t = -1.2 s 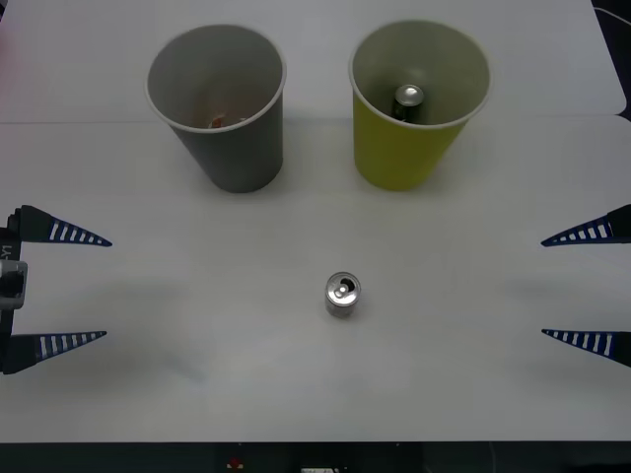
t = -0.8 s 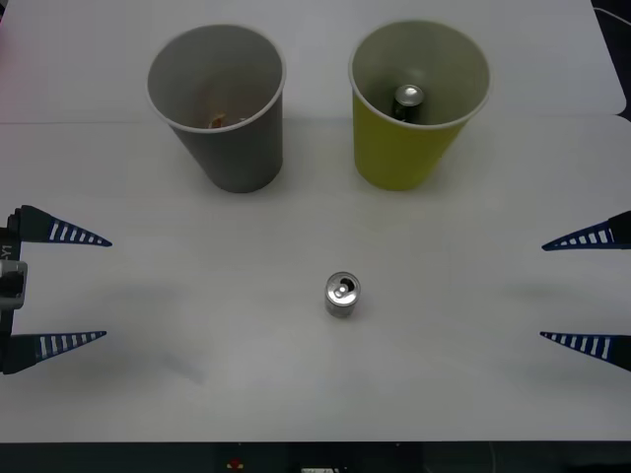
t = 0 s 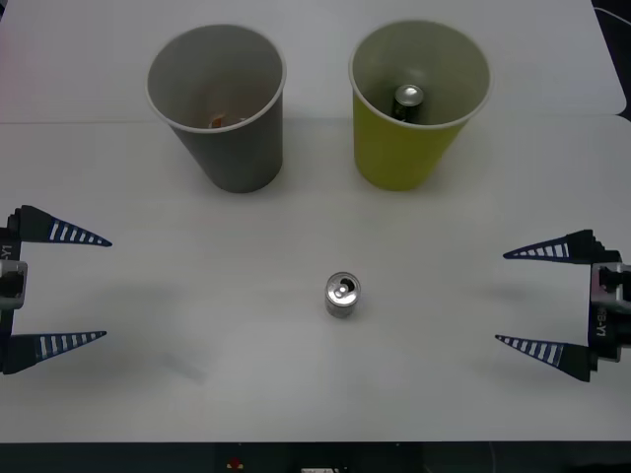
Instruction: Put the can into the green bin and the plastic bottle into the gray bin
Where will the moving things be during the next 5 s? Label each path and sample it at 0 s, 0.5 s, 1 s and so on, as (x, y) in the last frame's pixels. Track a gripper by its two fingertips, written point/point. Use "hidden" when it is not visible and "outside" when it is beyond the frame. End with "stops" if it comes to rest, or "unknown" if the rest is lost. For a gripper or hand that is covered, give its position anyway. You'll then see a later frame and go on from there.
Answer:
black soda can: (342, 295) (342, 295) (342, 295) (342, 295) (342, 295) (342, 295) (342, 295) (348, 294) (367, 290) (386, 287) (415, 270)
robot's right gripper: (501, 334)/(509, 259) (473, 340)/(481, 268) (441, 345)/(452, 276) (403, 343)/(418, 279) (367, 338)/(385, 277) (336, 330)/(356, 272) (321, 323)/(342, 266) (327, 303)/(332, 287) (335, 295)/(336, 291) (367, 290)/(369, 285) (401, 268)/(403, 264)

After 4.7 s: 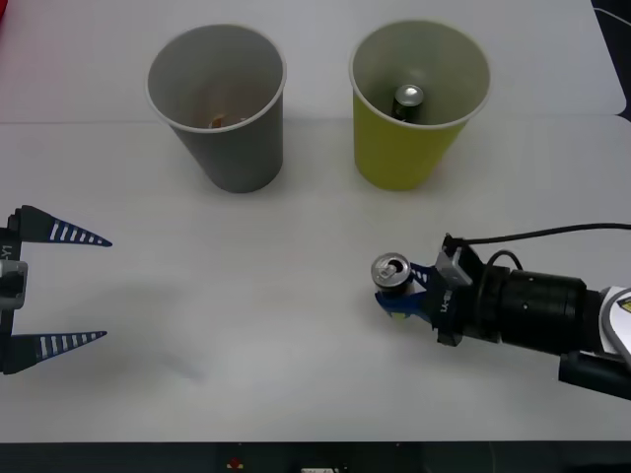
black soda can: (394, 286) (426, 262) (459, 229) (491, 181) (498, 131) (486, 86) (470, 53) (435, 92) (422, 113) (435, 108) (435, 108)
robot's right gripper: (379, 283)/(381, 279) (410, 258)/(412, 255) (441, 227)/(444, 224) (477, 177)/(480, 173) (490, 116)/(493, 112) (479, 69)/(483, 66) (452, 47)/(456, 44) (426, 55)/(440, 41) (417, 65)/(460, 15) (457, 85)/(494, 26) (487, 156)/(505, 84)

